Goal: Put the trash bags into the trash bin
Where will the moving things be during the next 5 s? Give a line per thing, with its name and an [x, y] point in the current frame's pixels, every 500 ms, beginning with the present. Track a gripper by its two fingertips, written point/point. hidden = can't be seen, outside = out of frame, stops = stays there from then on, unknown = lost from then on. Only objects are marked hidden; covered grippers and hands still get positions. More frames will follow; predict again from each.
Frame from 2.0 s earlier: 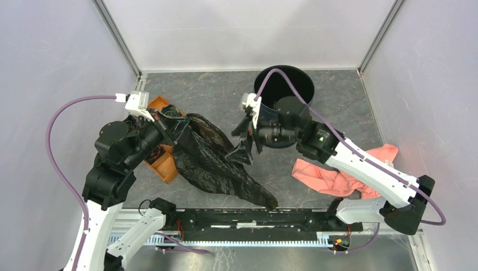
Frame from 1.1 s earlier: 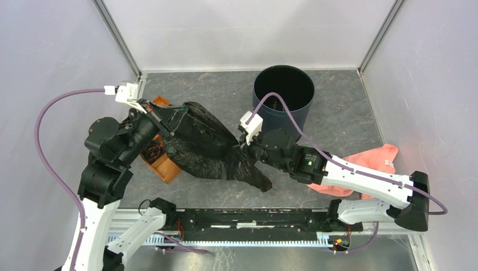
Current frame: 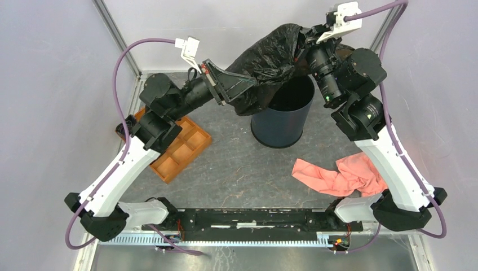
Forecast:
black trash bag: [274, 68] [286, 72] [282, 77] [282, 77] [288, 78] [292, 80] [288, 84] [288, 85] [293, 85] [292, 86] [289, 89]
robot's left gripper: [256, 77]/[256, 77] [270, 64]/[270, 64] [264, 48]/[264, 48] [278, 48]/[281, 48] [218, 61]/[239, 59] [274, 89]/[281, 89] [254, 82]/[270, 83] [249, 79]/[263, 80] [262, 81]/[268, 76] [265, 82]/[269, 76] [265, 74]/[265, 74]
robot's right gripper: [294, 25]/[294, 25] [325, 34]/[325, 34] [314, 49]/[314, 49] [315, 57]/[315, 57] [318, 54]/[318, 54] [311, 49]/[311, 49] [293, 63]/[293, 63] [295, 62]/[295, 62] [295, 65]/[295, 65] [294, 63]/[294, 63] [294, 73]/[294, 73]

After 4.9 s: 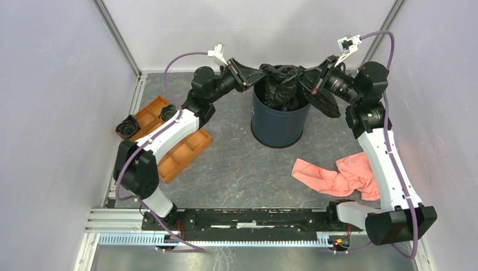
black trash bag: [290, 89] [281, 91] [279, 92] [275, 97] [266, 109] [257, 114] [252, 112] [249, 112] [256, 113] [262, 114] [257, 115]
dark blue trash bin: [282, 106] [282, 106] [282, 106] [280, 108] [270, 120] [264, 127] stops
robot's left gripper: [265, 73]/[266, 72] [244, 74]/[244, 74] [248, 81]/[248, 81] [249, 86]/[249, 86] [238, 92]/[238, 92] [227, 92]/[227, 92] [204, 95]/[204, 95] [195, 96]/[195, 96] [206, 99]/[206, 99] [215, 98]/[215, 98] [216, 97]/[216, 97]
robot's right gripper: [294, 73]/[294, 73] [276, 82]/[276, 82] [279, 81]/[279, 81] [268, 109]/[268, 109] [242, 133]/[242, 133] [255, 114]/[266, 105] [275, 108]/[295, 92] [286, 109]/[286, 109] [308, 110]/[308, 110] [289, 109]/[312, 92] [256, 122]/[266, 103]

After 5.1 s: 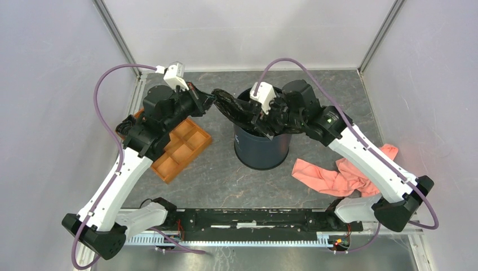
black trash bag: [256, 115] [255, 115] [262, 107] [263, 106] [263, 109] [264, 109] [265, 108] [267, 107] [264, 112] stops
robot's left gripper: [216, 96]/[216, 96] [215, 95]/[215, 95] [222, 95]/[222, 95] [229, 94]/[229, 94] [228, 101]/[228, 101] [227, 115]/[227, 115] [228, 117]/[228, 117] [227, 121]/[227, 121] [230, 132]/[230, 132] stops
robot's right gripper: [255, 128]/[264, 110] [266, 108]/[266, 107] [275, 75]/[275, 75] [281, 78]/[281, 78] [283, 81]/[294, 76] [266, 97]/[287, 81] [289, 90]/[289, 90] [309, 103]/[309, 103] [304, 116]/[309, 115] [287, 98]/[301, 87] [264, 120]/[267, 112]

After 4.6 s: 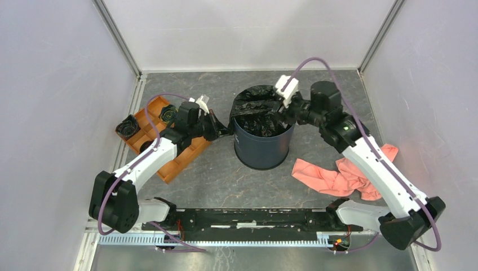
black trash bag: [263, 112] [263, 112] [262, 112] [262, 116] [264, 122] [266, 122] stops
robot's right gripper: [270, 111]/[278, 99] [263, 118]/[266, 111] [259, 111]/[259, 111] [269, 143]/[269, 143] [270, 154]/[271, 154] [286, 153]/[305, 142] [297, 123]/[321, 117] [296, 111]/[311, 108] [306, 111]/[325, 109] [315, 108]/[341, 107] [303, 120]/[325, 118]

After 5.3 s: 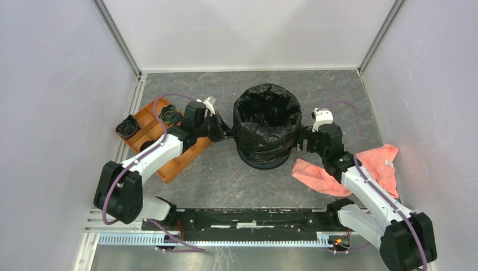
dark blue trash bin: [267, 127] [266, 127] [265, 127] [264, 127] [263, 127] [263, 127] [264, 130] [264, 137] [267, 134] stops
robot's left gripper: [236, 135]/[236, 135] [233, 135]/[233, 135] [233, 133]/[233, 133] [233, 133]/[233, 133] [231, 131]/[231, 131] [231, 131]/[231, 131] [231, 131]/[231, 131] [231, 131]/[231, 131] [231, 131]/[231, 131] [231, 132]/[231, 132] [223, 132]/[231, 128]
robot's right gripper: [298, 138]/[318, 136] [327, 103]/[354, 102] [314, 116]/[337, 110] [292, 134]/[307, 131] [321, 123]/[345, 122] [265, 104]/[273, 94] [253, 142]/[253, 140] [261, 125]/[264, 121] [263, 119]/[271, 112] [267, 130]/[281, 117] [266, 133]/[280, 120]

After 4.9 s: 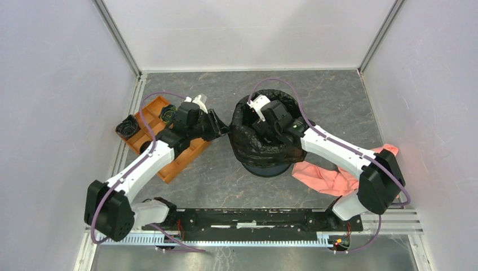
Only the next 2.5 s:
black trash bag: [267, 130] [273, 127] [304, 108] [334, 80] [341, 77] [342, 76]
dark blue trash bin: [268, 134] [274, 131] [303, 113] [332, 88] [338, 85] [339, 84]
robot's left gripper: [226, 132]/[231, 130] [201, 132]/[217, 125] [188, 131]/[206, 125] [196, 132]/[214, 126] [204, 131]/[221, 126] [199, 119]/[216, 117]
robot's right gripper: [269, 133]/[283, 120] [268, 127]/[285, 119] [302, 106]/[322, 104] [333, 73]/[353, 74] [336, 67]/[356, 69] [343, 44]/[369, 46]

